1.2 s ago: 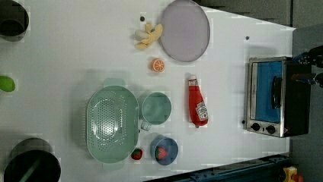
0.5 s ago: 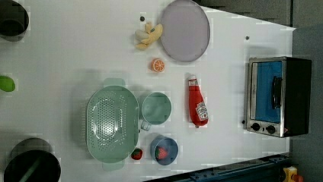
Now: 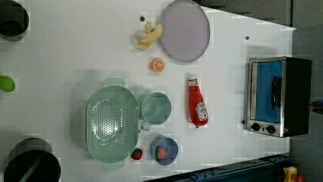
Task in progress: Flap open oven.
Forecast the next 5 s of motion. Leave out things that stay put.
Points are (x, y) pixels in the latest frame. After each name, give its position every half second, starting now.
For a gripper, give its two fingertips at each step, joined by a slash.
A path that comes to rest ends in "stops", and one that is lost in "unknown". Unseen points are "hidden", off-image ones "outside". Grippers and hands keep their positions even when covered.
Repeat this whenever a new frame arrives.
blue oven door with black handle: (267, 93) (267, 93) (267, 93) (267, 93) (267, 93) (267, 93) (267, 92) (261, 92) (247, 91) (240, 91) (240, 91)
robot gripper: (311, 109)/(310, 105) (304, 102)/(303, 100) (300, 96)/(300, 94) (292, 95)/(292, 93) (284, 95)/(284, 93) (277, 96)/(277, 94) (273, 94)/(273, 92) (258, 93)/(258, 91) (231, 92)/(231, 89) (218, 93)/(218, 90) (225, 83)/(226, 80)

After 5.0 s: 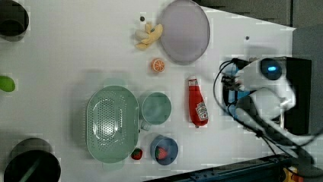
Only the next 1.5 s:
robot gripper: (223, 82)/(223, 79) (254, 91)/(254, 88) (285, 99)/(285, 97) (297, 103)/(297, 100)

